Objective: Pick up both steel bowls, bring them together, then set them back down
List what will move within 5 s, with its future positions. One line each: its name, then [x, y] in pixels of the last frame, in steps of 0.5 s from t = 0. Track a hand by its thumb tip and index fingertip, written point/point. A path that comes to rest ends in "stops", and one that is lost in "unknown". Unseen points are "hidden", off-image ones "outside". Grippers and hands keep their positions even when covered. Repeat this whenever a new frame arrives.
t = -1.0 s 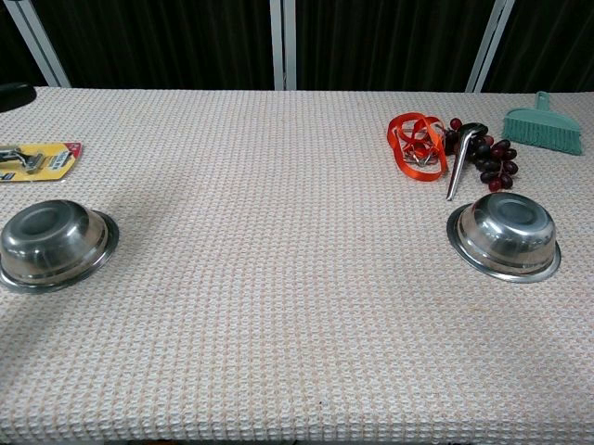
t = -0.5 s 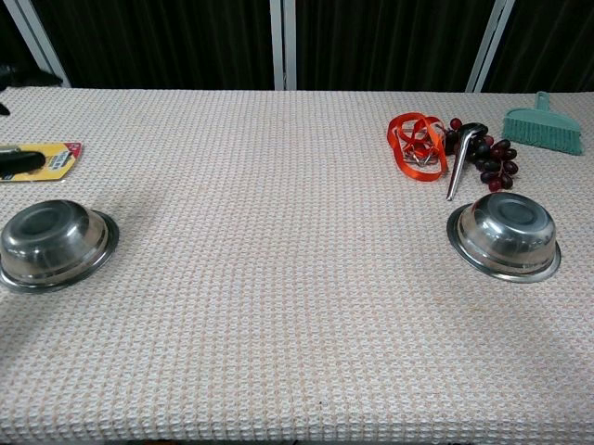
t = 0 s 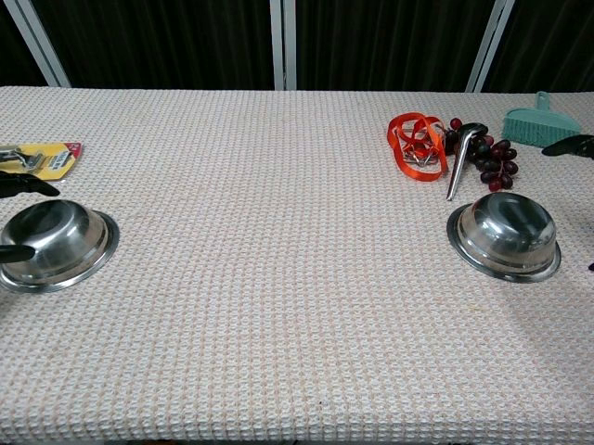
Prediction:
steel bowl: [57, 246] [57, 246] [57, 237] [52, 202] hidden hidden [2, 11] [138, 4] hidden hidden hidden
steel bowl: [504, 237] [504, 237] [504, 237] [504, 237] [504, 237] [511, 216] [496, 57] hidden hidden hidden hidden
left robot hand: [35, 252]/[59, 193] [52, 265]/[88, 192] [42, 280]/[98, 191] [39, 245]/[90, 156] outside outside outside outside outside outside outside
right robot hand: [589, 268]/[542, 152] [583, 295]/[537, 185] [583, 281]/[541, 173] [574, 270]/[532, 168] [538, 254]/[486, 189] [532, 231]/[483, 171] [499, 49]/[483, 33] outside outside outside outside

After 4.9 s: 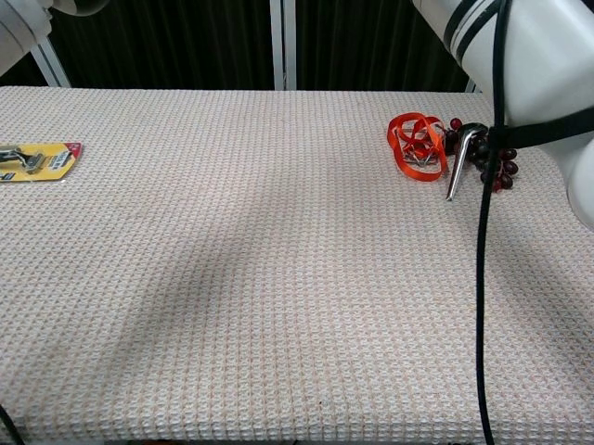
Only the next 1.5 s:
steel bowl: hidden [128, 11] [114, 149] [105, 232]

